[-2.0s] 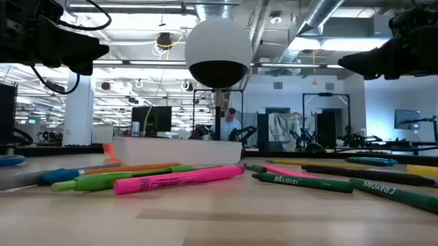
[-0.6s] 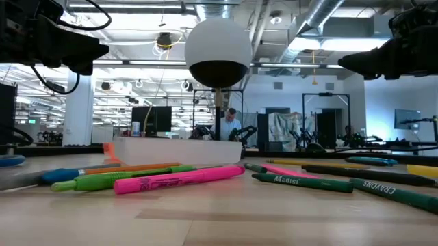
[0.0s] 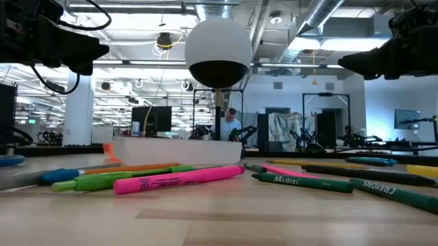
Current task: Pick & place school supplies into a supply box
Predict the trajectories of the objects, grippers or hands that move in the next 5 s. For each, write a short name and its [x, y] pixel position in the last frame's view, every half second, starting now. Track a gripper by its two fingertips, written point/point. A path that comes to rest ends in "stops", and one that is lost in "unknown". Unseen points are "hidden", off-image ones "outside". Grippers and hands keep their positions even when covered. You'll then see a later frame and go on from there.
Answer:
robot's left gripper: [109, 49]/[101, 44] [109, 49]/[101, 44] [108, 46]/[98, 39] [112, 51]/[104, 43] [111, 46]/[104, 40] outside outside [152, 15]/[141, 5] [134, 79]/[119, 74] [120, 107]/[106, 109] [119, 105]/[105, 108]
robot's right gripper: [342, 62]/[338, 65] [342, 60]/[338, 64] [342, 60]/[338, 65] [342, 51]/[338, 59] [344, 20]/[338, 28] outside outside [272, 8]/[271, 13] [273, 67]/[273, 70] [325, 118]/[330, 117] [359, 130]/[366, 128]

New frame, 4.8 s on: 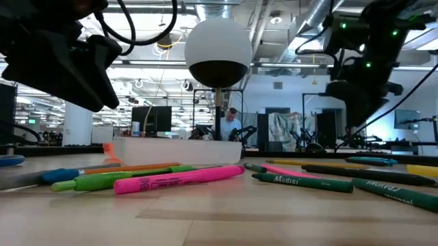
teal pen: [372, 161] [372, 161] [372, 161] [372, 161] [373, 161] [373, 161] [372, 161] [372, 161] [359, 151] [326, 124] [293, 98]
robot's right gripper: [350, 128]/[356, 126] [364, 137]/[371, 135] [365, 150]/[372, 148] [369, 165]/[376, 162] [374, 167]/[376, 166] [373, 167]/[376, 166] [371, 166]/[374, 165] [370, 165]/[373, 164] [370, 164]/[372, 163] [359, 148]/[361, 148] [303, 120]/[304, 120]

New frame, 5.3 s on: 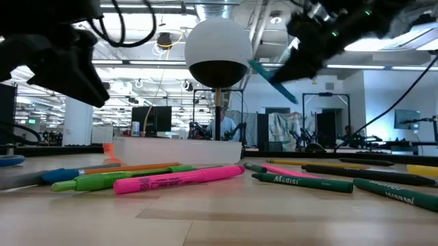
teal pen: [273, 82] [243, 97] [212, 112] [188, 124] hidden hidden hidden hidden hidden hidden hidden
robot's left gripper: [108, 99]/[103, 105] [80, 103]/[76, 109] [61, 99]/[55, 103] [56, 97]/[50, 101] [56, 97]/[50, 101] [48, 103]/[42, 105] [35, 118]/[31, 120] outside outside outside outside
robot's right gripper: [267, 80]/[267, 81] [203, 81]/[203, 82] [189, 126]/[188, 125] [192, 128]/[192, 127] [193, 127]/[192, 123] [221, 81]/[219, 80] [268, 87]/[265, 86] [288, 61]/[285, 63] [294, 53]/[290, 56] stops

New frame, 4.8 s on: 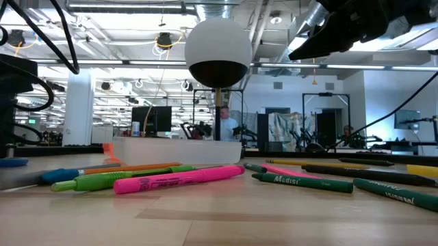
blue pen with grey grip: [9, 163] [7, 162] [5, 161] [5, 161] [5, 161] [10, 163] [12, 164] [14, 164] [18, 164] [22, 165] [28, 161]
robot's left gripper: outside outside outside outside outside [8, 159]/[15, 159] [11, 175]/[11, 179] [35, 171]/[34, 174] [57, 170]/[56, 172] [62, 169]/[62, 171] [67, 168]/[66, 169]
robot's right gripper: [294, 55]/[290, 58] [294, 55]/[290, 57] [294, 55]/[290, 57] [296, 60]/[292, 62] [296, 60]/[292, 62] [296, 60]/[292, 62] [300, 65]/[296, 67] stops

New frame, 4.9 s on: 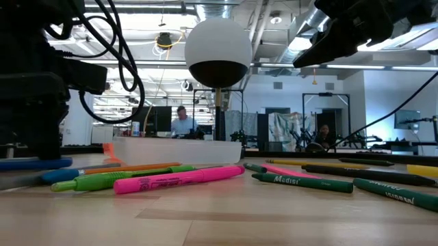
blue pen with grey grip: [24, 165] [47, 146] [110, 124] [173, 102] [178, 121] hidden hidden hidden hidden hidden hidden
robot's left gripper: [66, 168]/[66, 169] [93, 143]/[94, 144] [146, 102]/[149, 102] [205, 88]/[208, 86] [212, 108]/[215, 107] [212, 120]/[217, 119] [200, 110]/[204, 110] [129, 87]/[130, 88] [96, 58]/[94, 56] [79, 78]/[76, 78] [71, 105]/[68, 107]
robot's right gripper: [299, 63]/[294, 65] [299, 64]/[295, 66] [299, 64]/[295, 66] [301, 67]/[297, 69] [304, 71]/[299, 73] [304, 82]/[299, 83] [300, 111]/[297, 110] [299, 149]/[299, 148] [304, 165]/[305, 163] [319, 171]/[319, 168] [324, 173]/[324, 172]

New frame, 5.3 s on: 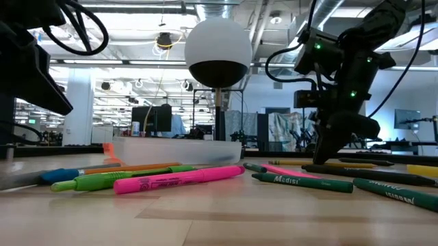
yellow pencil: [322, 164] [298, 142] [273, 119] [242, 96] [202, 94] [189, 115] [188, 129] hidden hidden hidden hidden
robot's left gripper: [71, 110]/[68, 113] [69, 112]/[66, 114] [69, 112]/[66, 115] [69, 112]/[66, 114] [69, 112]/[66, 114] [67, 112]/[63, 114] [68, 111]/[65, 113] [51, 123]/[50, 123] outside outside outside
robot's right gripper: [325, 173]/[325, 173] [312, 160]/[312, 160] [285, 132]/[285, 132] [242, 91]/[242, 91] [195, 96]/[195, 96] [187, 118]/[187, 118] [189, 121]/[189, 120] [193, 112]/[194, 111] [219, 85]/[218, 84] [234, 101]/[233, 100] [233, 102]/[232, 101]

